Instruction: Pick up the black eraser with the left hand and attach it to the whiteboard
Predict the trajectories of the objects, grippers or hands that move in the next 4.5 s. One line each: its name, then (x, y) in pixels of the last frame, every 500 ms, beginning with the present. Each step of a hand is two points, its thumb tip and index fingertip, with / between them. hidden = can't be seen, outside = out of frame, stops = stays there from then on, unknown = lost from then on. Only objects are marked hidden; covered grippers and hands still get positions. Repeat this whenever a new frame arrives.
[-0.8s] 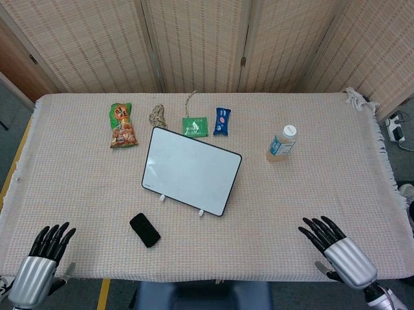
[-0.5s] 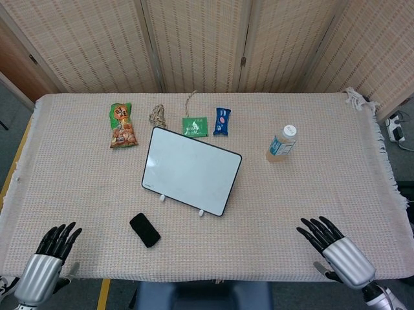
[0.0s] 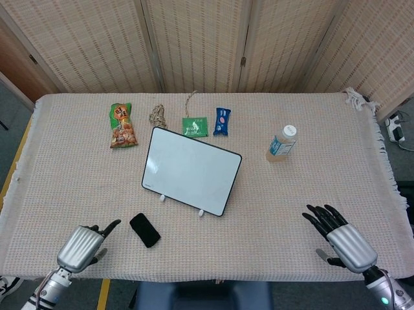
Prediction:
black eraser: (145, 230) (145, 230) (145, 230) (145, 230) (149, 225) (163, 210) (177, 192) (181, 178) (184, 175) (184, 175)
left robot hand: (106, 249)/(120, 221) (127, 245)/(142, 223) (138, 240)/(155, 220) (140, 238)/(156, 220) (145, 232)/(158, 214) (158, 218)/(166, 198) (173, 201)/(177, 181) (180, 187)/(182, 167) (184, 185)/(189, 164) (164, 194)/(169, 163)
right robot hand: (317, 250)/(303, 214) (315, 244)/(301, 208) (318, 239)/(307, 202) (319, 239)/(308, 203) (320, 239)/(309, 203) (320, 239)/(309, 202) (322, 239)/(311, 202) (325, 239)/(315, 201) (325, 240)/(316, 202) (324, 243)/(314, 205)

